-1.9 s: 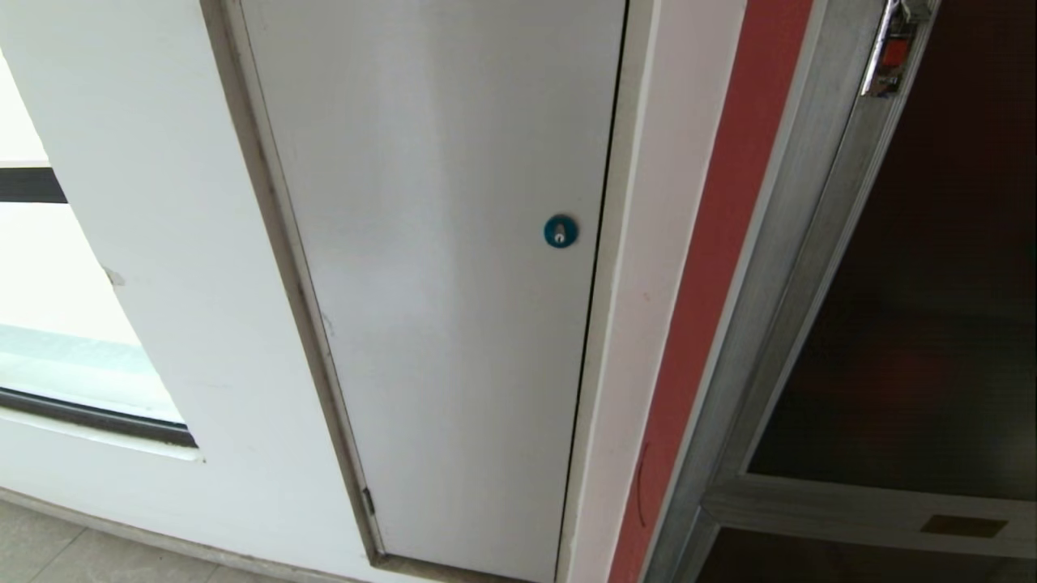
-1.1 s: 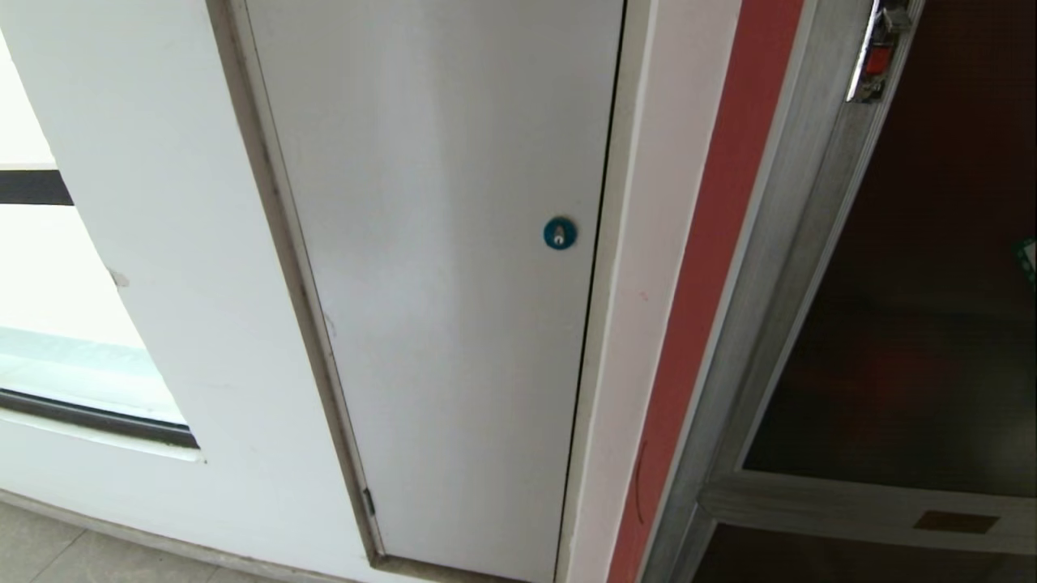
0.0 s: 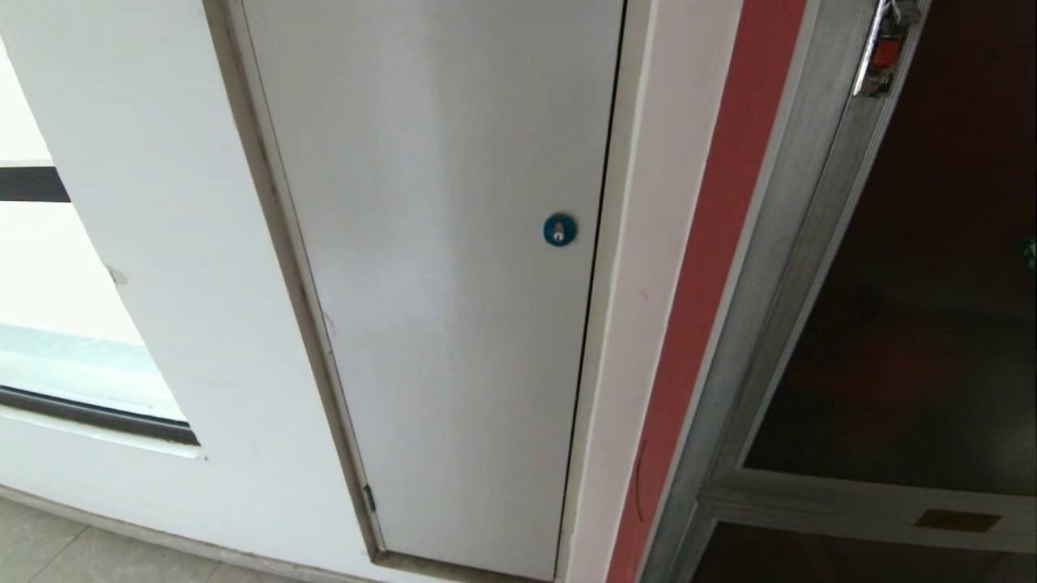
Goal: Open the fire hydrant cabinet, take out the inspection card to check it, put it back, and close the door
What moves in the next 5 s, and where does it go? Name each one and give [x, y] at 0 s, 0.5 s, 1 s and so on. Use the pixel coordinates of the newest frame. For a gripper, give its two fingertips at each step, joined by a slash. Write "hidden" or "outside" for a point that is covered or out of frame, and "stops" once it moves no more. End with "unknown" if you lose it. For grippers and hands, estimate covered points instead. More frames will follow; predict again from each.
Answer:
right gripper: outside outside outside outside outside outside [901, 9]/[901, 0] [898, 12]/[898, 3] [884, 23]/[884, 12] [875, 30]/[875, 17] [861, 48]/[861, 35]

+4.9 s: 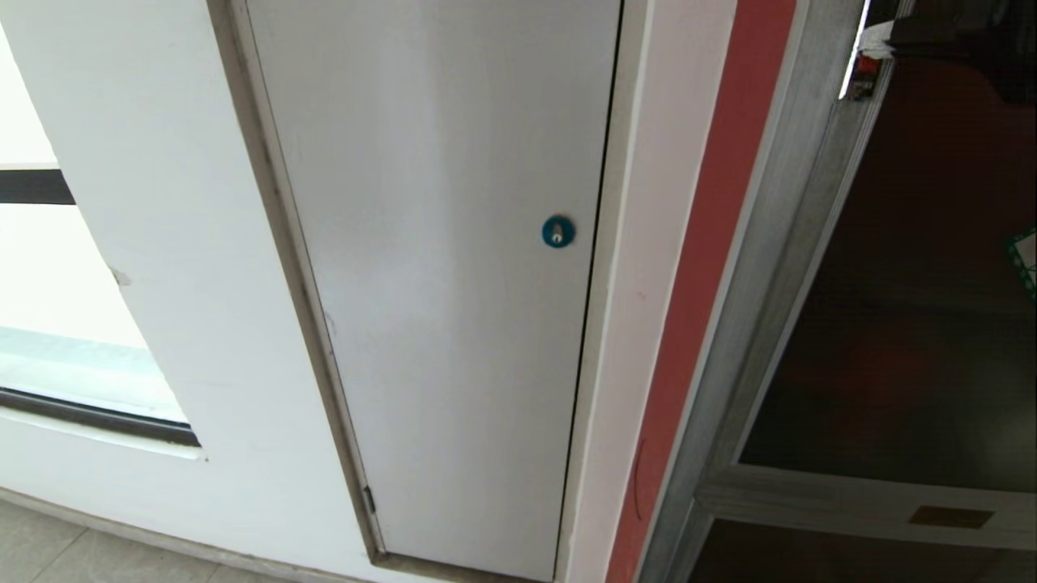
right gripper: [860, 49]/[860, 36] [862, 46]/[862, 33] [896, 36]/[896, 23] [1015, 19]/[1015, 6] outside outside outside outside outside outside outside

